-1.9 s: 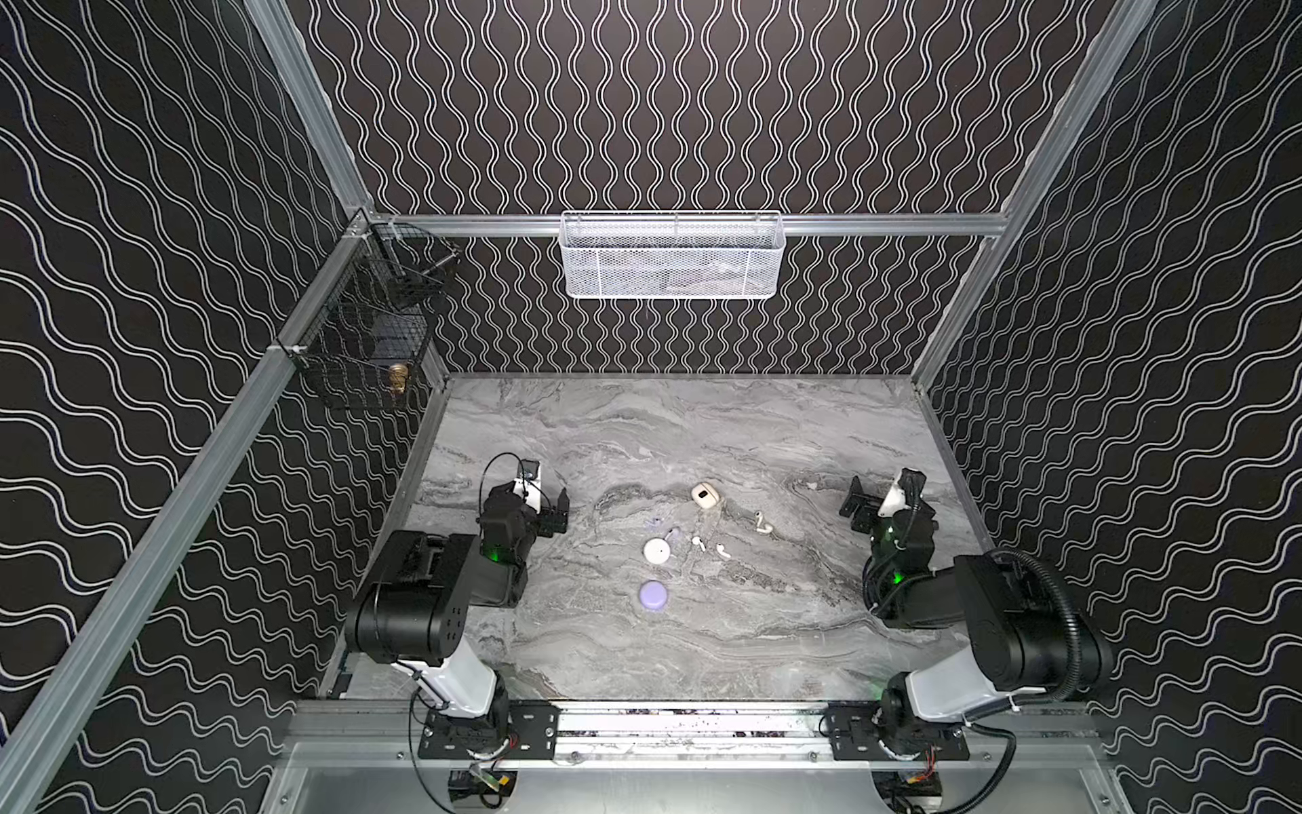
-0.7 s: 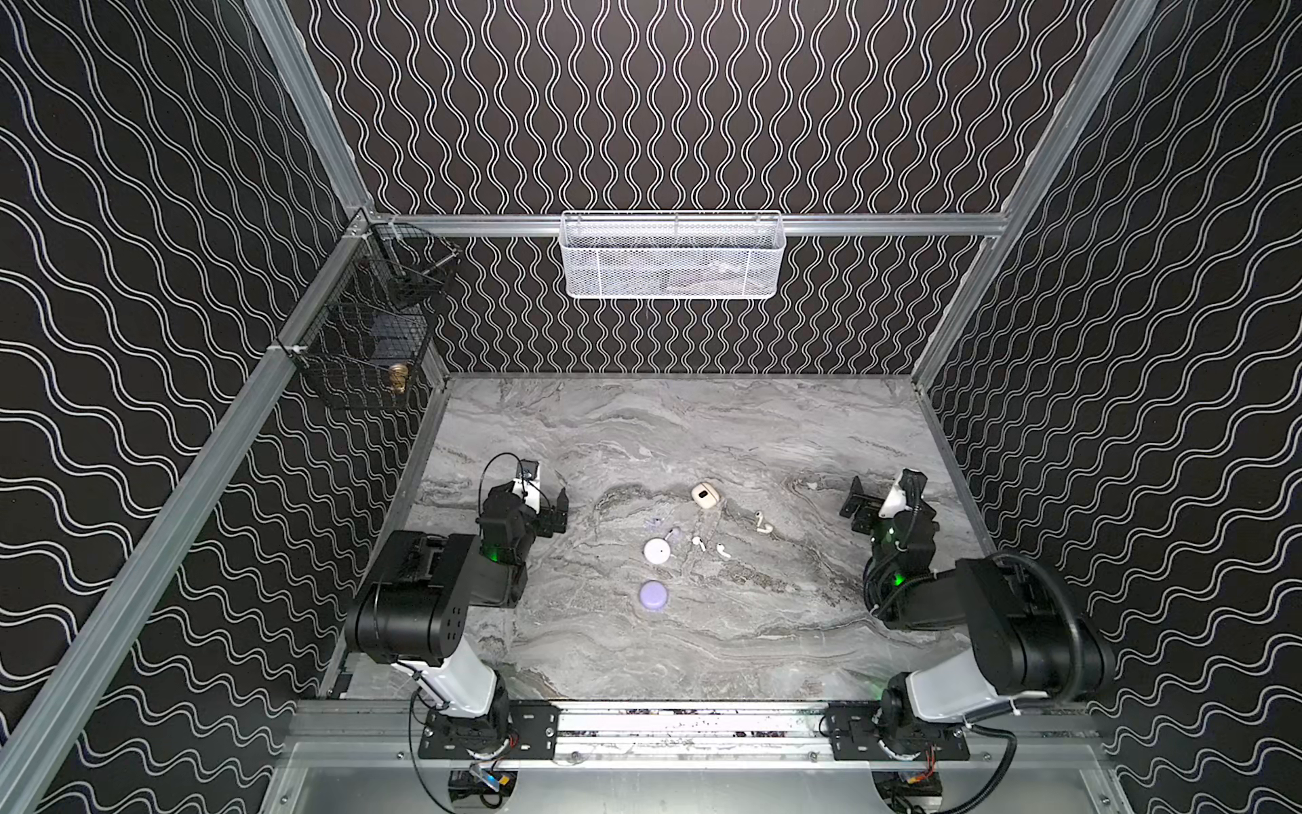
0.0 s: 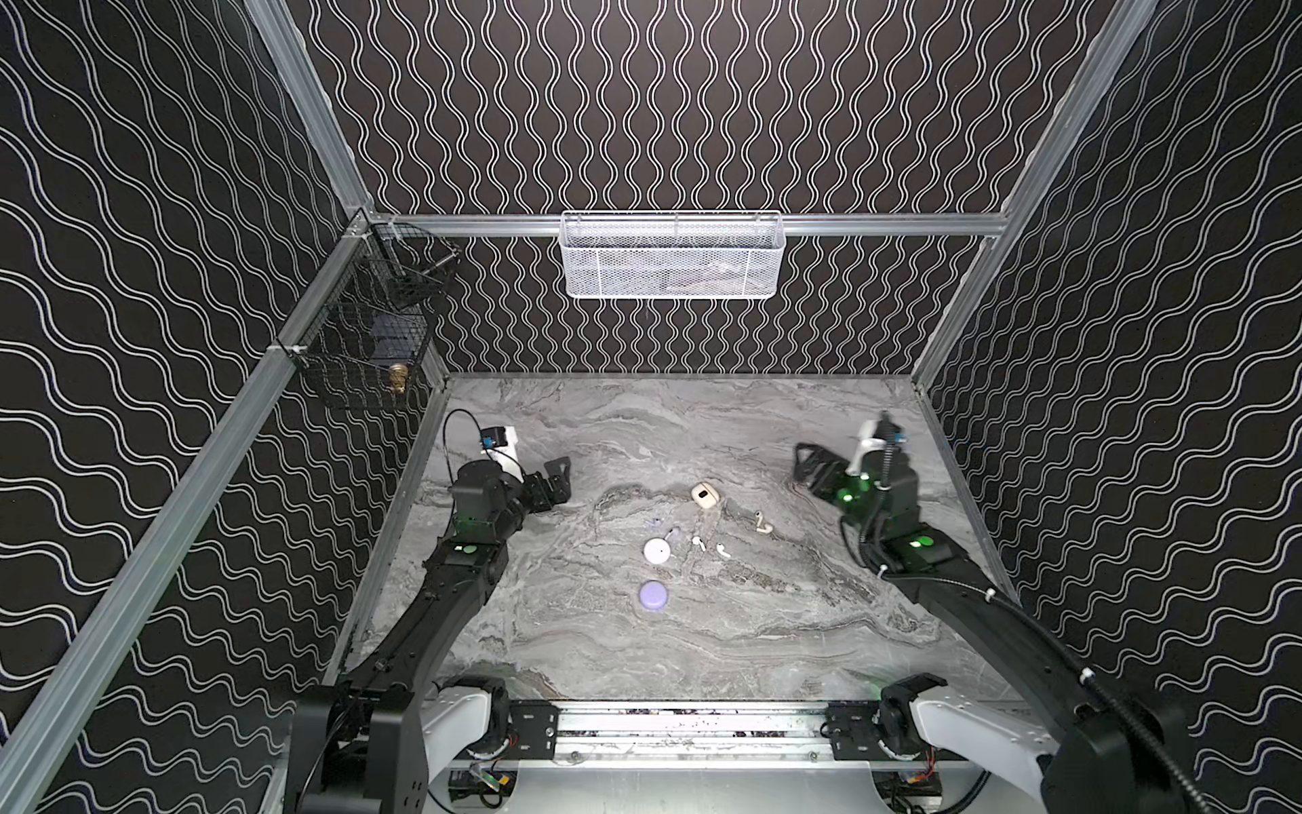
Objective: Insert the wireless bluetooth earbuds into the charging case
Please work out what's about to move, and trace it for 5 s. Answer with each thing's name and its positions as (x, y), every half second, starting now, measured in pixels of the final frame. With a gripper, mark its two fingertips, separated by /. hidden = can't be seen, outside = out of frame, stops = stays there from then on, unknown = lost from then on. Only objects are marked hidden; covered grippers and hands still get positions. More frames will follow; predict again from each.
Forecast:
cream charging case: (704, 495) (704, 495) (704, 495) hidden hidden hidden hidden (653, 495) (664, 491) (679, 487) (665, 492)
left gripper: (568, 462)/(551, 462) (586, 490)/(570, 478) (600, 486)/(586, 472) (600, 484)/(587, 470) (601, 482)/(589, 468) (603, 482)/(590, 468) (603, 482)/(593, 467) (598, 481)/(596, 461) (613, 484)/(606, 465) (641, 491)/(621, 478) (650, 505)/(636, 488)
right gripper: (797, 474)/(800, 446) (712, 488)/(720, 464) (690, 501)/(706, 478) (691, 504)/(708, 483) (692, 508)/(710, 487) (694, 508)/(709, 488) (688, 507)/(700, 486) (661, 508)/(672, 485) (659, 505)/(672, 481) (671, 501)/(689, 477) (657, 505)/(675, 483)

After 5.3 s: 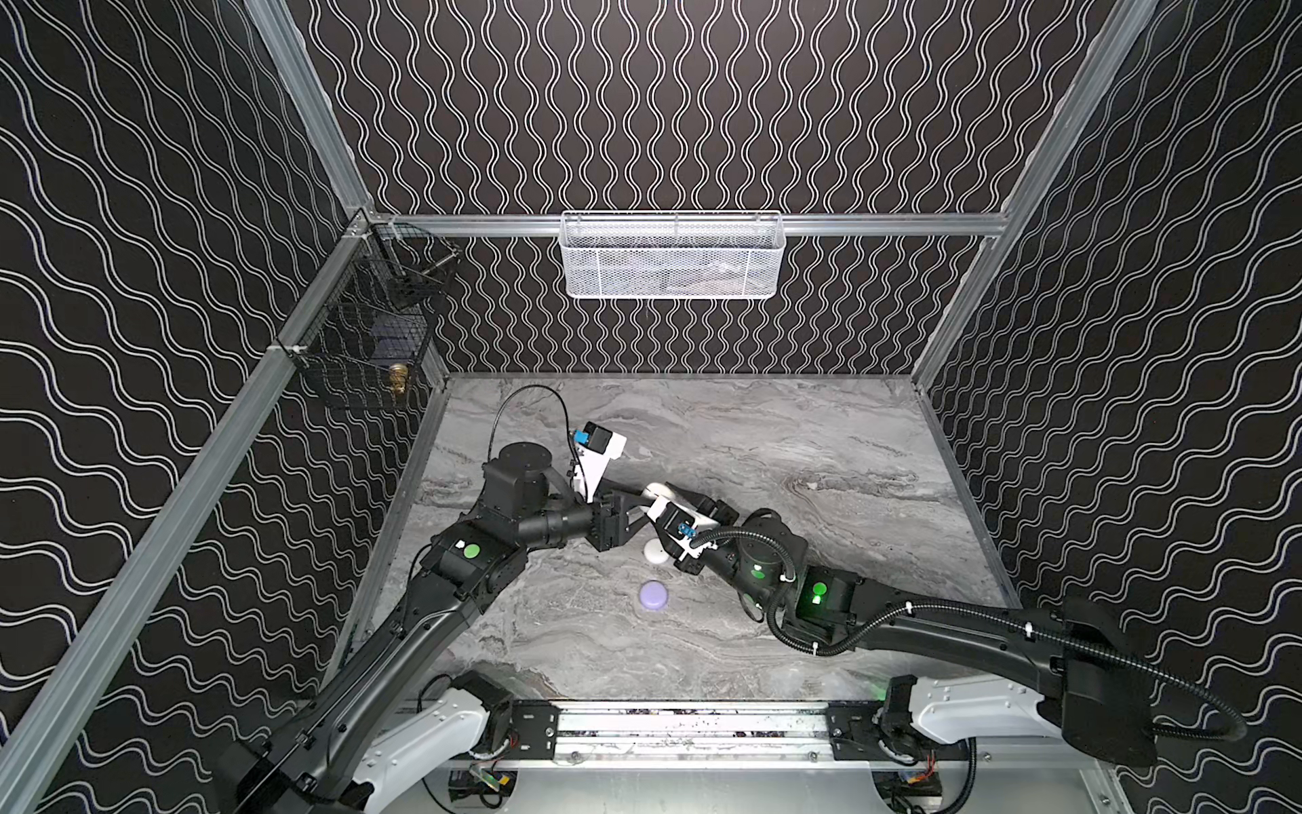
cream charging case: (657, 495) (655, 488) (653, 488) (653, 486) (654, 493) (658, 503) (667, 520) (673, 533) (673, 528) (678, 543) (678, 541)
left gripper: (655, 513)/(645, 495) (655, 509)/(647, 490) (653, 505)/(645, 490) (651, 499)/(645, 488) (658, 504)/(649, 490) (666, 513)/(654, 497) (672, 530)/(661, 514) (677, 543)/(667, 527) (679, 540)/(667, 524) (683, 554)/(674, 536) (684, 551)/(674, 533)
right gripper: (649, 507)/(667, 486) (649, 503)/(665, 480) (647, 503)/(665, 482) (645, 501)/(665, 478) (664, 528)/(699, 487) (676, 544)/(717, 493) (678, 541)/(709, 494) (678, 538)/(699, 495) (677, 531)/(697, 498) (692, 511)/(711, 482) (688, 539)/(708, 503)

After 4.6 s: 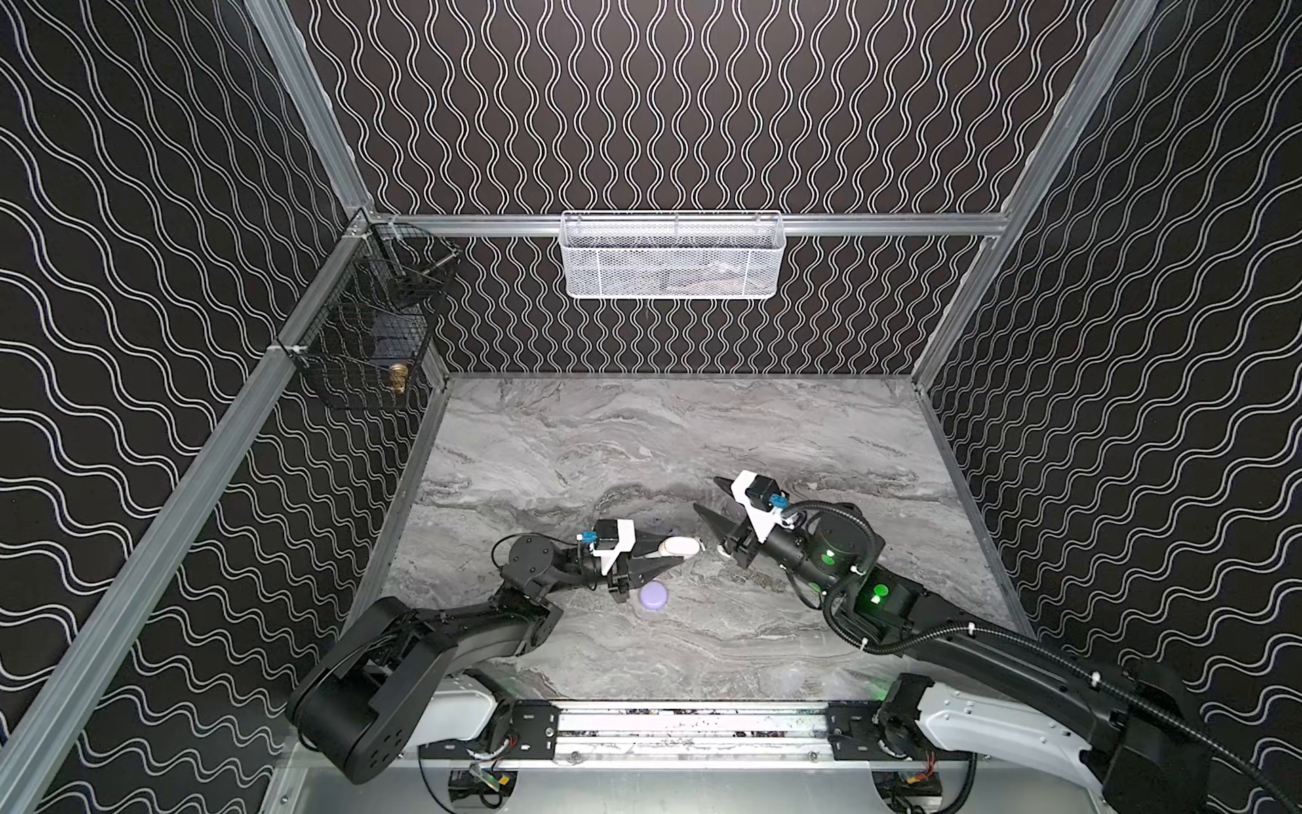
right gripper: (696, 507)/(714, 478) (686, 547)/(706, 509) (682, 540)/(697, 514) (681, 533)/(697, 509) (681, 526)/(699, 501) (689, 503)/(710, 479) (692, 529)/(714, 501) (686, 543)/(708, 517) (684, 534)/(705, 514) (683, 522)/(706, 502) (729, 512)/(735, 481)

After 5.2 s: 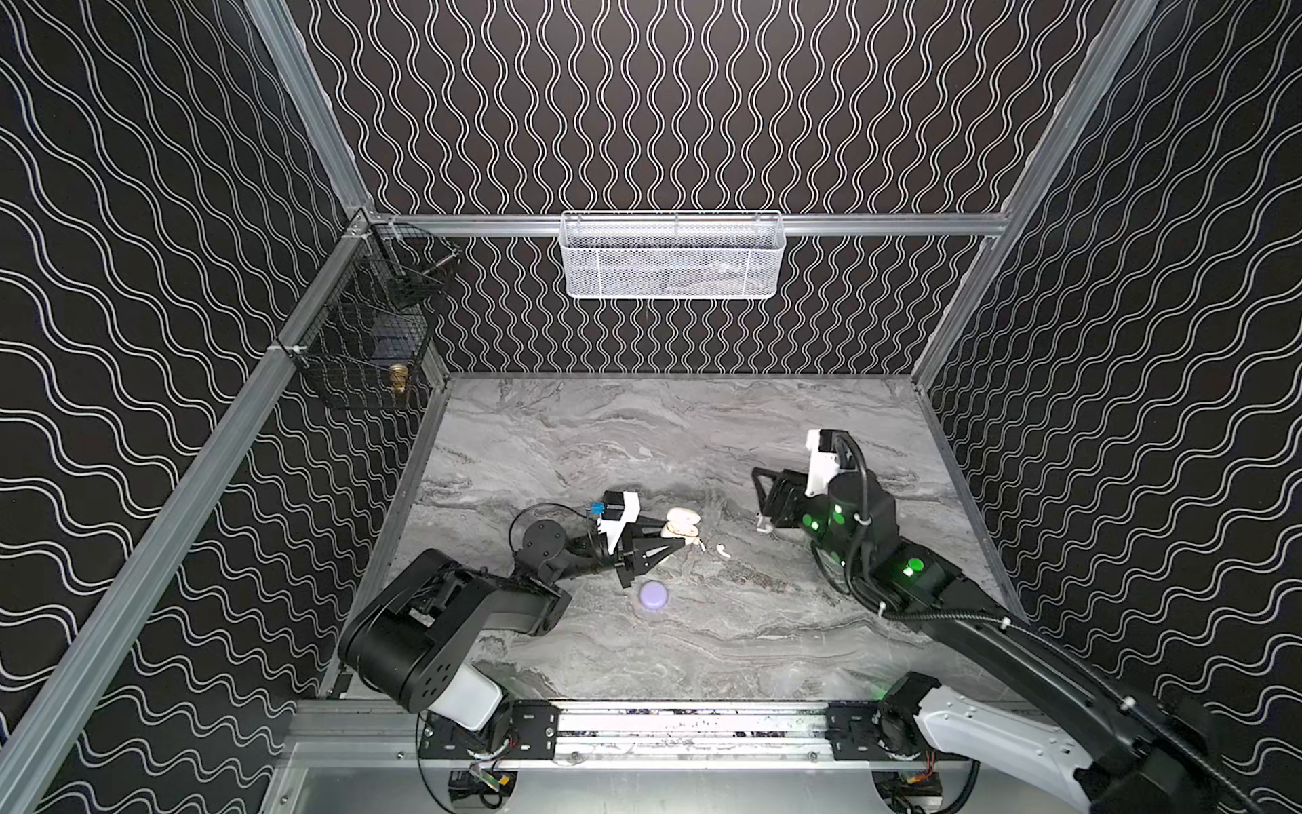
cream charging case: (681, 525) (673, 525) (675, 525) (675, 525) (675, 523) (675, 523) (672, 518) (661, 510) (653, 504) stops
left gripper: (686, 539)/(675, 523) (680, 541)/(669, 525) (680, 541)/(669, 525) (680, 541)/(669, 525) (680, 540)/(669, 523) (680, 539)/(669, 523) (678, 534)/(666, 520) (668, 525)/(655, 511) (661, 519)/(647, 505) stops
right gripper: (761, 509)/(755, 470) (747, 517)/(759, 499) (745, 519)/(761, 507) (737, 521)/(754, 511) (735, 521)/(746, 513) (731, 521)/(741, 513) (722, 516)/(729, 508) (704, 502)/(709, 496) (678, 492)/(683, 488) (658, 493)/(663, 489) (649, 499)/(655, 495)

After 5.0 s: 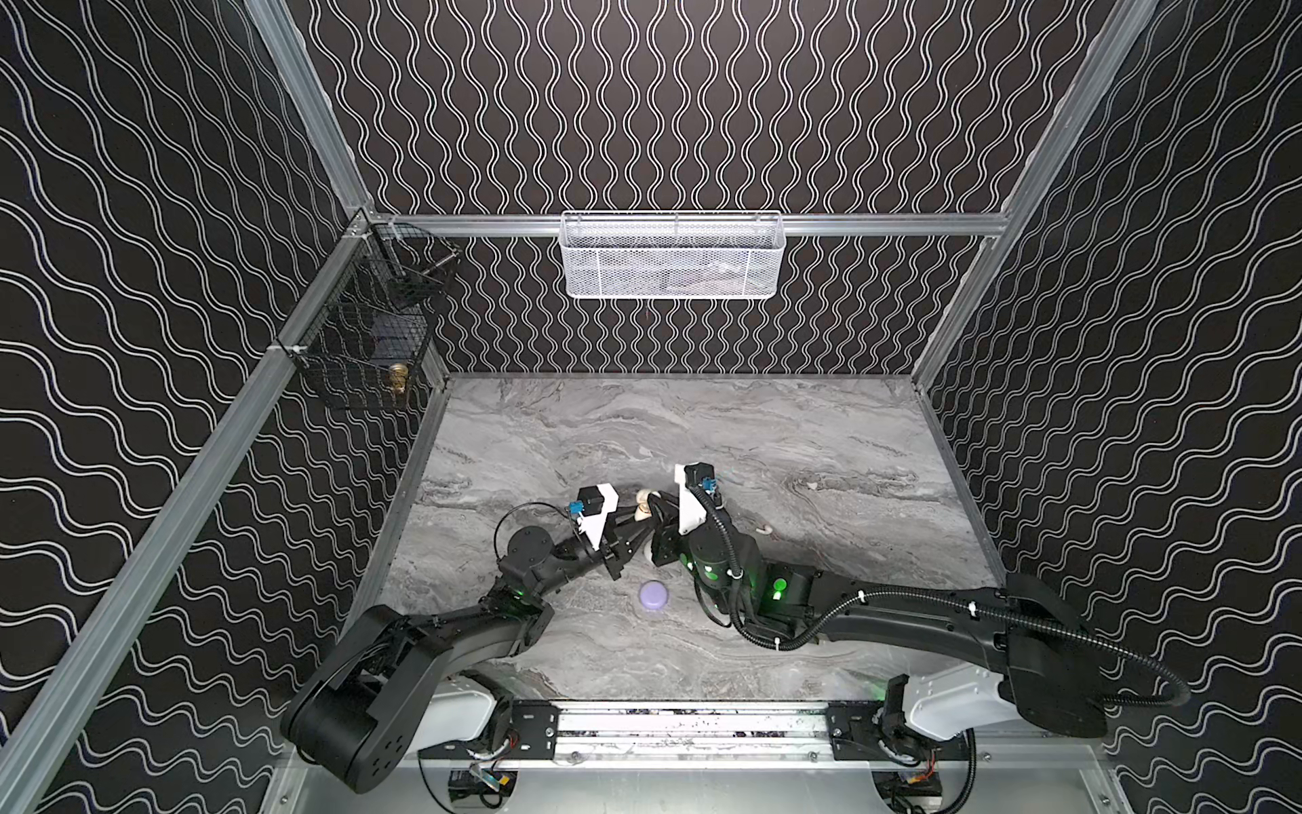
right gripper: (649, 499)/(655, 495) (649, 503)/(655, 497) (647, 498)/(653, 491) (645, 504)/(655, 498) (645, 500)/(653, 494) (638, 496)/(648, 489) (645, 509)/(653, 501) (645, 509)/(653, 503) (645, 513)/(653, 507) (645, 518)/(653, 511) (645, 525)/(653, 518)

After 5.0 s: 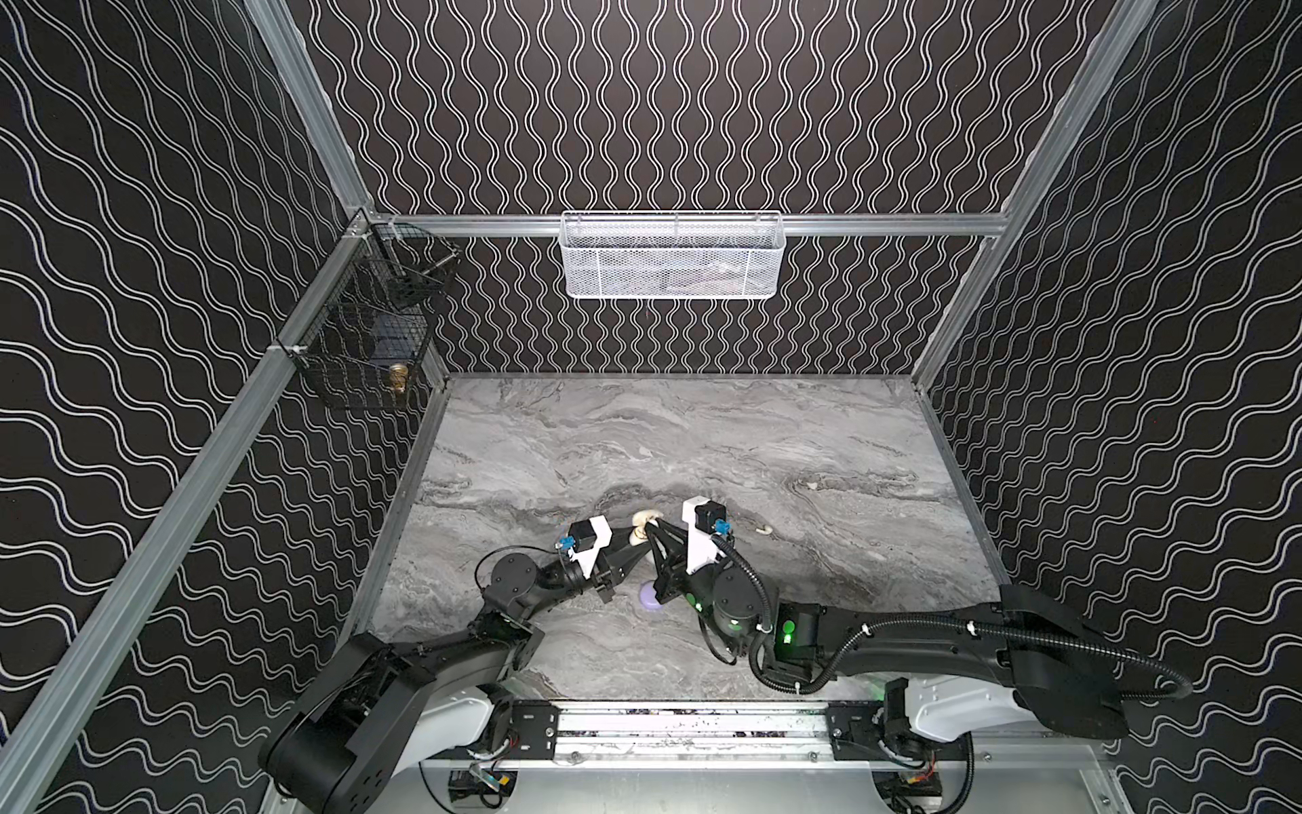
cream earbud: (645, 523) (649, 535) (653, 547) (653, 545) (651, 540) (648, 537) (648, 536) (648, 540) (649, 544) stops
right gripper: (645, 525)/(653, 519) (647, 537)/(657, 529) (653, 549)/(661, 543) (651, 547)/(661, 539) (649, 542)/(659, 535) (646, 539)/(656, 531) (646, 538)/(656, 531) (646, 542)/(656, 536) (648, 547)/(659, 539) (655, 550)/(670, 538) (657, 551)/(673, 537)

